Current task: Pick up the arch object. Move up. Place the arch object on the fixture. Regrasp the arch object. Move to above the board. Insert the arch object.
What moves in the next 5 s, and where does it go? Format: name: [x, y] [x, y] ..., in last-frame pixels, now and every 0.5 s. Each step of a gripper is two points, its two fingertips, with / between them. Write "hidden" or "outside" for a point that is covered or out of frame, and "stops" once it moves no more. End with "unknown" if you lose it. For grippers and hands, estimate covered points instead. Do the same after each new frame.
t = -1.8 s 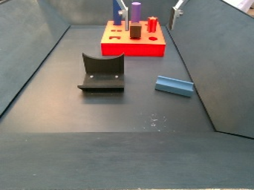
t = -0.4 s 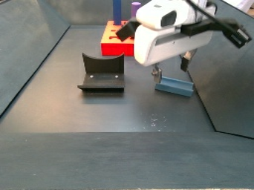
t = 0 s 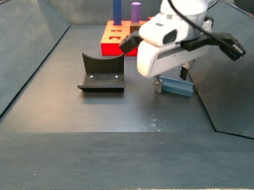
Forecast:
light blue arch block: [174, 86] [174, 86] [175, 86] [171, 85] [171, 84] [173, 72] [176, 57] [181, 38] [173, 30] [153, 31] [130, 33]
gripper: [160, 89]/[181, 79] [158, 91]/[178, 80] [164, 87]/[172, 82] [160, 86]/[169, 81] [160, 84]/[169, 80] [161, 73]/[171, 68] [163, 58]/[173, 54] [167, 41]/[178, 37] [163, 27]/[176, 25] [140, 29]/[154, 30] [124, 31]/[138, 32]

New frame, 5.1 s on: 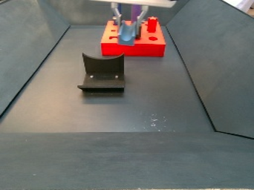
light blue arch block: [127, 33] [109, 25] [100, 23] [103, 20] [104, 36] [103, 54] [102, 67] stops
gripper: [121, 31]/[135, 33] [103, 22]/[118, 24] [93, 19]/[109, 20] [95, 17]/[110, 17] [96, 25]/[111, 24] [96, 50]/[110, 50] [96, 64]/[108, 64] [88, 62]/[116, 62] [83, 43]/[114, 43] [81, 25]/[114, 24] [84, 5]/[116, 3]

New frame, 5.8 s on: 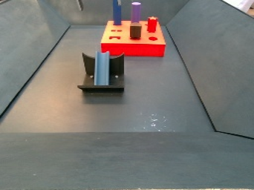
light blue arch block: [102, 68] [102, 68] [102, 68] [102, 68] [102, 68] [102, 68] [102, 68] [102, 66] [96, 53] [89, 31] [82, 8]
gripper: [83, 8]/[116, 4] [83, 9]/[117, 5] [83, 7]/[118, 4] [82, 5]/[118, 3] [85, 15]/[120, 12] [89, 41]/[120, 38] [91, 59]/[120, 57] [96, 62]/[109, 61] [89, 47]/[105, 46] [81, 24]/[99, 23] outside

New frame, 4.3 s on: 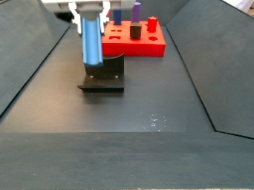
light blue arch block: [92, 42] [85, 14] [80, 1] hidden hidden hidden hidden hidden [120, 4] [110, 14] [115, 23]
gripper: [85, 34]/[102, 34] [76, 6]/[97, 5] outside outside outside outside outside outside outside [104, 12]/[115, 12] [109, 20]/[120, 20]

